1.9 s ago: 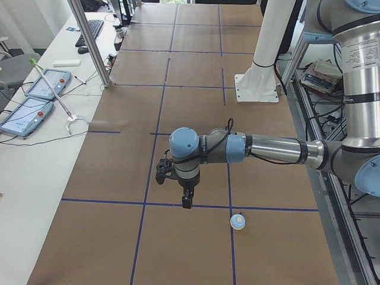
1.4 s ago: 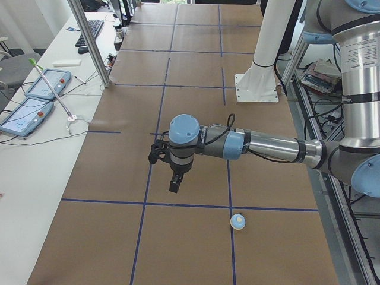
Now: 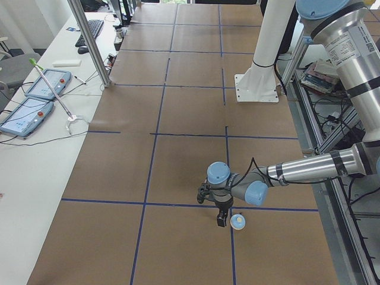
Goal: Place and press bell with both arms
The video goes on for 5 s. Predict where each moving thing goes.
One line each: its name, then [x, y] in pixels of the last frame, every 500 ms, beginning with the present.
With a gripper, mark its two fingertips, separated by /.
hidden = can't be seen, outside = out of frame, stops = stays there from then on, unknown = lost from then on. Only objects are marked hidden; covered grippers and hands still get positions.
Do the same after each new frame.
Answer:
small blue bell: [237, 221] [237, 221] [237, 221] [236, 220] [233, 216] [216, 199] [196, 169] [186, 139] [181, 108] [176, 92] [171, 83]
robot's left gripper: [224, 224]/[229, 207] [231, 226]/[236, 209] [235, 230]/[240, 213] [237, 231]/[243, 214] [234, 226]/[239, 214] [215, 207]/[220, 195] [196, 176]/[198, 164] [179, 145]/[181, 135] [180, 112]/[181, 103] [179, 93]/[178, 86] [174, 88]/[173, 82]

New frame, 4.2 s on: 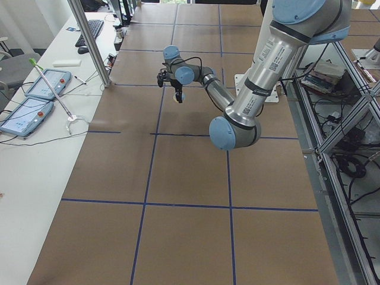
small blue bell: [179, 97] [174, 89] [170, 83] [170, 83] [170, 84] [170, 84] hidden hidden hidden [170, 84] [170, 84]
robot's left gripper: [181, 104]/[181, 96] [177, 90]/[176, 83] [173, 88]/[172, 82] [174, 88]/[173, 80] [173, 85]/[172, 76] [167, 87]/[168, 78] [169, 105]/[173, 94] [168, 138]/[174, 125] [177, 181]/[182, 164] [192, 198]/[194, 177] [192, 198]/[194, 177]
robot's right gripper: [205, 1]/outside [205, 1]/outside [205, 1]/outside [205, 1]/outside [204, 1]/outside [202, 0]/outside [200, 1]/outside [195, 4]/[194, 0] [187, 11]/[185, 7] [182, 26]/[181, 22] [177, 52]/[176, 46]

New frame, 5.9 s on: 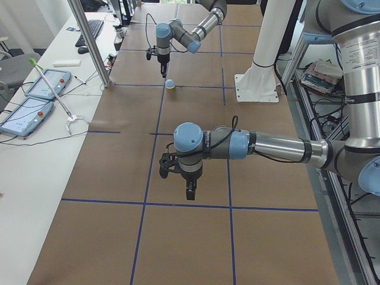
robot's left gripper: [192, 197]/[194, 176] [192, 197]/[194, 176] [192, 197]/[194, 176] [192, 197]/[194, 176] [192, 197]/[194, 176] [192, 197]/[194, 176] [193, 202]/[195, 181] [195, 204]/[196, 183] [201, 208]/[201, 187] [203, 211]/[203, 190] [196, 206]/[197, 185]
robot's right gripper: [163, 77]/[163, 77] [166, 79]/[166, 79] [168, 80]/[168, 80] [169, 80]/[169, 80] [169, 80]/[169, 80] [165, 74]/[165, 73] [169, 55]/[169, 48] [175, 27]/[172, 21] [192, 6]/[189, 1] [194, 3]/outside [191, 3]/outside

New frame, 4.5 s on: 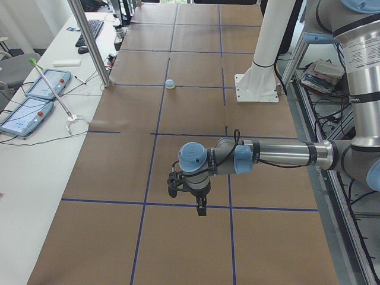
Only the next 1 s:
robot's left gripper: [203, 212]/[203, 190] [197, 206]/[197, 185] [194, 205]/[195, 184]

